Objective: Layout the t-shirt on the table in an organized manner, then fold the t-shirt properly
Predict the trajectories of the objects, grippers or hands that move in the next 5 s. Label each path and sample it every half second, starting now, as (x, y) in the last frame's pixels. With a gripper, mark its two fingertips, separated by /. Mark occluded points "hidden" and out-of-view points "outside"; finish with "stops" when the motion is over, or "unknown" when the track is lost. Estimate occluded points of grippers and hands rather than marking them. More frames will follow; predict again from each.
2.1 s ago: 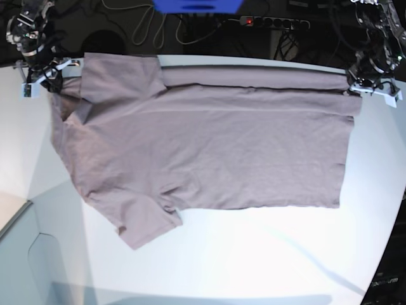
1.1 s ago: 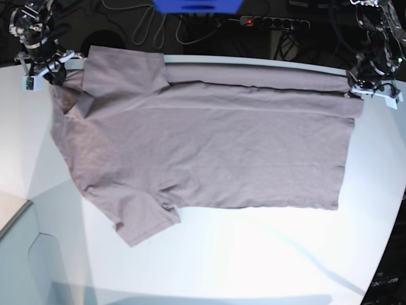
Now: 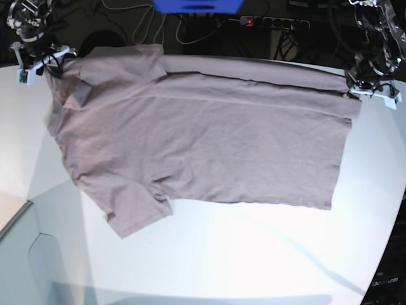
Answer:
robot's right gripper: (58, 74)/(43, 72) (50, 84)/(35, 81) (45, 93)/(30, 91) (33, 85)/(19, 81) (60, 76)/(43, 74) (93, 67)/(76, 68) (107, 62)/(88, 64) (113, 59)/(93, 61) (98, 60)/(79, 62) (101, 63)/(83, 64) (93, 63)/(90, 63)

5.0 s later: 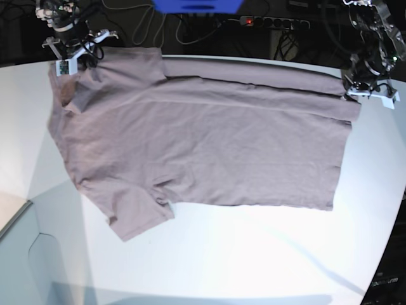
robot's right gripper: (93, 63)/(90, 63) (84, 70)/(82, 70) (81, 90)/(79, 91) (82, 126)/(81, 126) (87, 127)/(85, 127) (86, 119)/(73, 120) (83, 115)/(66, 116) stops

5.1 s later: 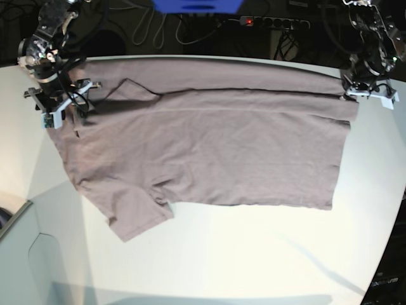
mauve t-shirt: (195, 139) (195, 139) (195, 139) (195, 139) (195, 139) (195, 139) (195, 138) (192, 143) (196, 167) (195, 176) (193, 159)
robot's left gripper: (348, 88)/(348, 89) (348, 88)/(348, 89) (349, 88)/(348, 89) (349, 88)/(348, 89) (348, 91)/(348, 91) (348, 91)/(348, 91) (348, 90)/(348, 91) (350, 94)/(349, 94) (362, 137)/(362, 138) (364, 162)/(364, 163) (348, 116)/(348, 116)
robot's right gripper: (84, 115)/(65, 116) (77, 116)/(59, 116) (64, 117)/(46, 116) (57, 107)/(39, 106) (57, 86)/(40, 84) (61, 80)/(45, 78) (56, 78)/(53, 77) (48, 93)/(45, 93) (40, 145)/(37, 145) (38, 153)/(36, 154) (48, 106)/(46, 106)

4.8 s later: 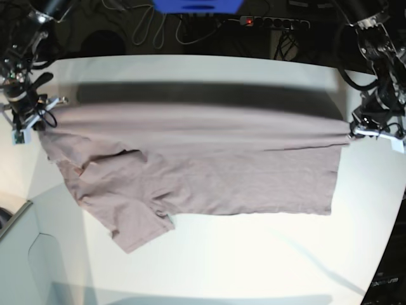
mauve t-shirt: (193, 164) (192, 153) (191, 149) (192, 147) (193, 146) (193, 144) (193, 143) (193, 142) (192, 141) stops
robot's left gripper: (358, 132)/(357, 133) (345, 109)/(345, 110) (344, 100)/(343, 101) (344, 88)/(344, 88) (345, 89)/(345, 89) (345, 87)/(345, 87) (336, 80)/(335, 81) (336, 79)/(336, 79) (337, 79)/(336, 79) (337, 79)/(336, 79) (337, 75)/(336, 76)
robot's right gripper: (43, 127)/(40, 127) (53, 98)/(51, 98) (58, 87)/(55, 87) (58, 87)/(55, 87) (58, 87)/(55, 87) (58, 84)/(55, 84) (57, 83)/(55, 83) (57, 83)/(55, 83) (57, 83)/(55, 83) (55, 81)/(53, 81) (57, 77)/(55, 77)

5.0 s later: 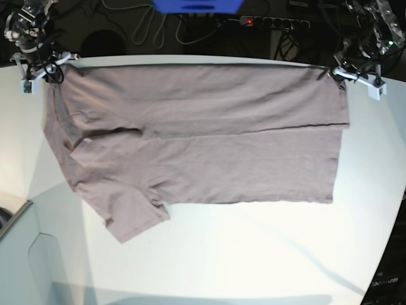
robot's left gripper: (337, 75)/(336, 76) (339, 76)/(339, 76) (339, 75)/(338, 76) (339, 76)/(338, 76) (342, 75)/(335, 79) (357, 83)/(345, 90) (370, 115)/(352, 126) (356, 182)/(336, 192) (331, 191)/(311, 199) (337, 187)/(317, 195) (333, 185)/(323, 189)
robot's right gripper: (57, 77)/(55, 77) (55, 72)/(53, 72) (55, 72)/(53, 72) (55, 72)/(53, 72) (58, 72)/(49, 71) (54, 71)/(38, 69) (45, 89)/(29, 86) (71, 156)/(52, 156) (82, 164)/(64, 164) (72, 176)/(54, 175) (69, 179)/(53, 178)

